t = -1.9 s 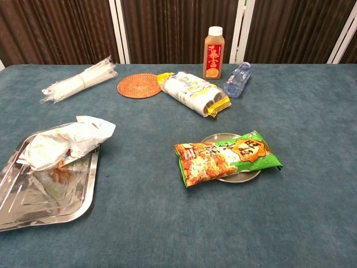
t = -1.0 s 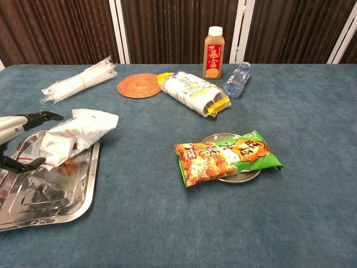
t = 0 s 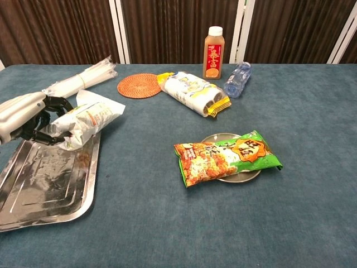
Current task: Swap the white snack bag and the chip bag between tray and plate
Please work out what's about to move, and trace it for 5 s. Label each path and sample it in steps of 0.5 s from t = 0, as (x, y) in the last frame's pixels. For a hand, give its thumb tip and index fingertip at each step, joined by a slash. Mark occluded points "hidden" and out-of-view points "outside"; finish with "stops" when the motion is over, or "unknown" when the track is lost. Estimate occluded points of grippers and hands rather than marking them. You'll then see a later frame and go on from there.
white snack bag: (87, 119) (123, 80) (155, 113) stops
green and orange chip bag: (225, 159) (225, 159) (225, 159) (225, 159) (225, 159) (225, 159) (225, 159) (228, 151) (183, 169) (148, 185) (145, 186)
left robot hand: (70, 135)/(73, 110) (104, 102)/(109, 71) (136, 127)/(143, 103) (137, 127)/(147, 84) (3, 154)/(27, 93) (217, 174)/(197, 122) (242, 173)/(226, 143) (240, 161)/(234, 141) (196, 177)/(189, 156) (179, 180)/(159, 142) (197, 152)/(170, 92)
right robot hand: outside outside outside outside outside (260, 178)/(231, 128) (242, 173)/(226, 143) (240, 161)/(234, 141) (196, 177)/(189, 156) (179, 180)/(159, 142) (197, 152)/(170, 92)

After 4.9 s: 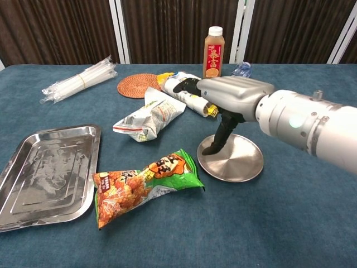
white snack bag: (152, 115) (152, 115) (151, 117) (152, 109) (195, 99) (252, 121) (240, 143) (231, 147) stops
green and orange chip bag: (145, 186) (145, 186) (145, 186) (145, 186) (145, 186) (145, 186) (143, 187) (141, 188) (141, 188) (141, 188) (135, 190)
left robot hand: (202, 153)/(174, 90) (177, 149)/(152, 97) (158, 141)/(142, 104) (156, 120)/(149, 95) (200, 107)/(190, 81) (261, 129)/(242, 104) (252, 152)/(223, 105) outside (75, 197)/(112, 134) (120, 199)/(151, 142) (145, 197)/(163, 162)
right robot hand: (202, 153)/(174, 90) (177, 149)/(152, 97) (158, 141)/(142, 104) (156, 120)/(149, 95) (200, 107)/(190, 81) (261, 129)/(242, 104) (252, 152)/(223, 105) (310, 152)/(277, 75) outside outside outside

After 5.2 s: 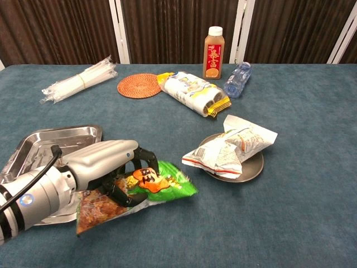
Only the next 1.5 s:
green and orange chip bag: (132, 192) (127, 180) (85, 145) (50, 150)
left robot hand: (147, 195)/(157, 174) (146, 176)/(153, 154) (105, 141)/(112, 119) (65, 145)/(74, 128)

